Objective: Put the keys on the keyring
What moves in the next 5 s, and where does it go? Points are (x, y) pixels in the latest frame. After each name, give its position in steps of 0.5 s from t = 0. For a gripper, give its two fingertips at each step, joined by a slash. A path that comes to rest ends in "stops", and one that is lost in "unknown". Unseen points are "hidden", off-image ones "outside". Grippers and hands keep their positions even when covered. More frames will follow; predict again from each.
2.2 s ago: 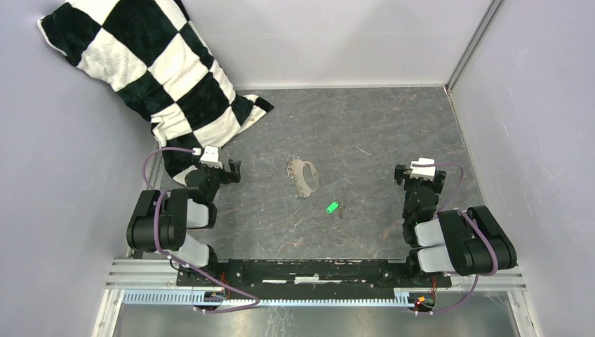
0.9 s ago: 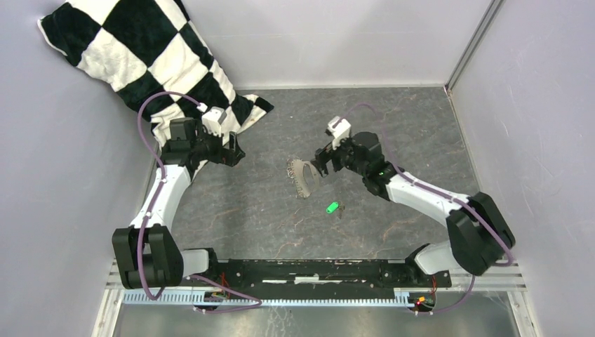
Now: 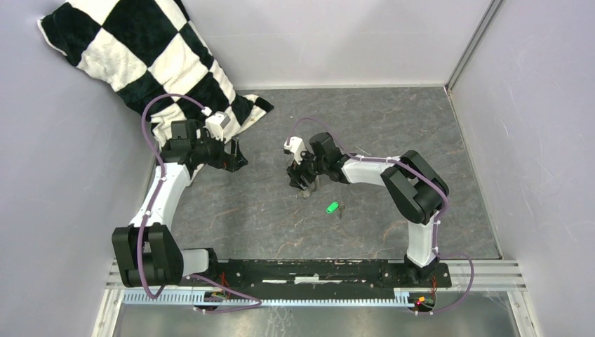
metal keyring plate with small rings: (303, 177) (303, 178) (303, 178) (302, 177) (295, 175) (288, 172) (279, 180) (266, 189) (256, 191) (250, 193) (252, 200)
robot's left gripper: (227, 154)/(246, 161) (227, 155)/(246, 162) (228, 158)/(246, 165) (228, 158)/(247, 165) (228, 159)/(247, 167) (231, 160)/(248, 170) (238, 151)/(250, 171) (243, 165)/(247, 188) (243, 178)/(246, 194) (244, 181)/(247, 196) (250, 194)/(250, 195)
robot's right gripper: (291, 184)/(298, 169) (292, 176)/(294, 172) (285, 167)/(291, 154) (292, 172)/(295, 165) (294, 164)/(294, 164) (290, 158)/(290, 158) (270, 170)/(270, 170) (267, 179)/(267, 179) (253, 175)/(253, 175) (248, 181)/(248, 181) (249, 191)/(249, 191)

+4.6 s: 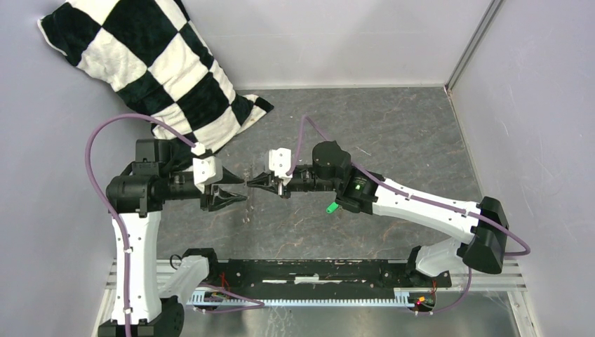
metal keyring plate with small rings: (249, 195) (254, 201) (253, 204) (252, 204) (250, 202) (252, 206) (255, 204) (256, 203) (253, 204) (252, 208) (255, 213)
robot's left gripper: (244, 182)/(246, 197) (249, 194)/(249, 196) (248, 192)/(248, 202) (248, 191)/(248, 198) (247, 194)/(247, 195) (249, 206)/(249, 206) (253, 197)/(253, 197) (254, 199)/(254, 199) (252, 200)/(252, 200) (252, 202)/(252, 202) (253, 205)/(253, 205)
robot's right gripper: (247, 183)/(247, 183) (249, 192)/(249, 192) (248, 191)/(248, 191) (246, 193)/(246, 193) (245, 192)/(245, 192) (260, 197)/(262, 174) (268, 203)/(267, 187) (261, 203)/(260, 187) (270, 196)/(271, 174) (262, 210)/(260, 191) (260, 200)/(259, 185)

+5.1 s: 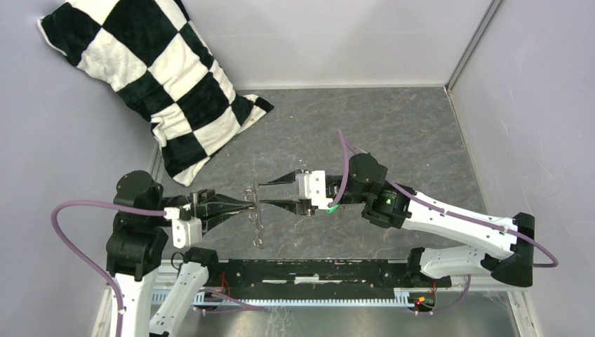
metal keyring plate with small rings: (256, 214) (257, 212) (255, 214) (257, 217) (257, 218) (257, 219) (257, 219) (257, 217) (256, 214) (255, 205) (267, 206)
robot's right gripper: (260, 199)/(259, 185) (259, 206)/(258, 192) (257, 204)/(256, 197) (263, 197)/(263, 183) (260, 202)/(259, 189) (257, 207)/(256, 189) (256, 211)/(255, 193) (257, 212)/(256, 201) (256, 209)/(255, 205) (255, 200)/(255, 200) (262, 199)/(262, 199)

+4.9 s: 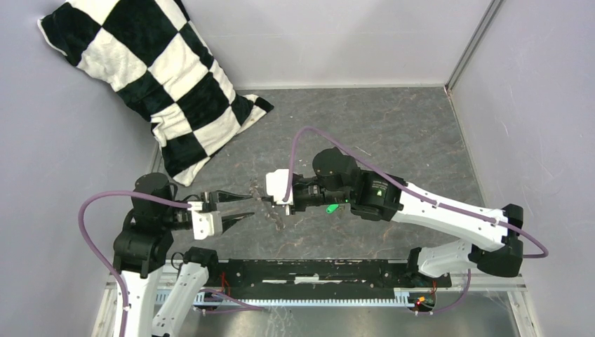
metal keyring plate with small rings: (268, 205) (260, 218) (258, 221) (255, 223) (256, 223) (257, 222) (260, 214) (259, 216) (257, 222) (257, 220) (259, 216)
robot's left gripper: (253, 197)/(254, 211) (253, 203)/(254, 208) (252, 211)/(252, 218) (250, 208)/(250, 220) (250, 205)/(251, 214) (251, 209)/(251, 209) (256, 205)/(256, 205) stops
robot's right gripper: (262, 199)/(262, 199) (258, 206)/(258, 206) (255, 210)/(255, 210) (256, 211)/(256, 211) (254, 210)/(254, 210) (252, 211)/(252, 211) (271, 208)/(271, 197) (261, 207)/(262, 196) (258, 212)/(258, 204) (261, 212)/(263, 191) (265, 209)/(266, 193)

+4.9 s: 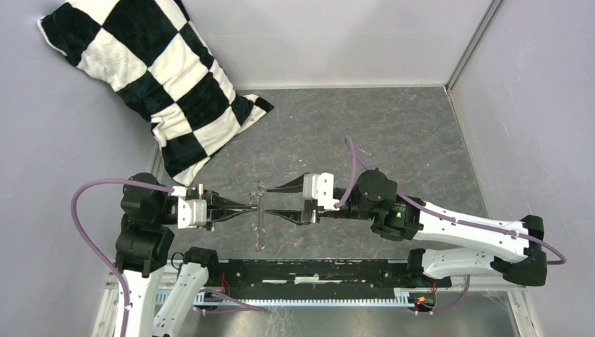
metal keyring plate with small rings: (259, 216) (258, 214) (258, 213) (257, 213) (258, 216) (259, 219) (253, 222) (249, 226) (246, 227) (244, 229) (254, 227)
robot's left gripper: (257, 206)/(257, 206) (257, 206)/(257, 206) (257, 206)/(257, 206) (257, 207)/(257, 207) (256, 202)/(257, 212) (253, 200)/(254, 212) (252, 206)/(252, 212) (250, 212)/(250, 213) (249, 216)/(249, 217) (247, 216)/(247, 219) (248, 205)/(247, 229)
robot's right gripper: (265, 209)/(266, 191) (260, 214)/(260, 203) (257, 213)/(257, 208) (257, 213)/(257, 208) (257, 210)/(257, 210) (259, 205)/(259, 205) (254, 208)/(254, 208) (256, 210)/(256, 210) (255, 217)/(255, 217) (251, 219)/(251, 219) (263, 217)/(263, 217)

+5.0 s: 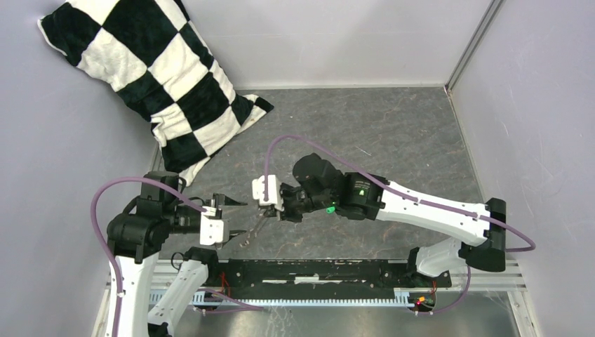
metal keyring plate with small rings: (255, 227) (254, 222) (256, 218) (255, 221) (254, 223) (251, 222) (247, 222) (246, 223) (244, 225) (244, 226) (240, 222)
robot's left gripper: (247, 205)/(247, 229) (252, 200)/(255, 221) (249, 191)/(255, 218) (251, 189)/(255, 216) (251, 200)/(252, 217) (251, 205)/(251, 217) (251, 206)/(251, 216) (250, 209)/(251, 212) (250, 204)/(250, 214) (249, 213)/(249, 215) (249, 214)/(249, 214)
robot's right gripper: (265, 215)/(265, 215) (254, 210)/(254, 210) (255, 211)/(255, 211) (261, 212)/(261, 212) (260, 212)/(260, 212) (258, 212)/(258, 212) (253, 212)/(253, 212) (253, 213)/(253, 213) (253, 215)/(253, 215) stops

